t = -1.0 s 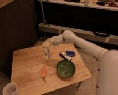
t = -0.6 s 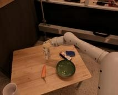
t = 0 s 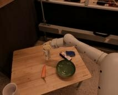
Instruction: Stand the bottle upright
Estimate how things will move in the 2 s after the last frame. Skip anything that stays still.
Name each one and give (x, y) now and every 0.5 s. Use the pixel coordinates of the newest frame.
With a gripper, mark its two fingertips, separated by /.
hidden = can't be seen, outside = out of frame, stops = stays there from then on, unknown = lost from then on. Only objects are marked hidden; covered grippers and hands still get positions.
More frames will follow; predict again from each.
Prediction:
white labeled bottle: (47, 53) (47, 55) (47, 55) (46, 55) (46, 56)
robot's right gripper: (43, 47)/(44, 44) (43, 48)/(44, 45) (42, 48)/(44, 45) (42, 50)/(45, 43) (42, 50)/(45, 43)

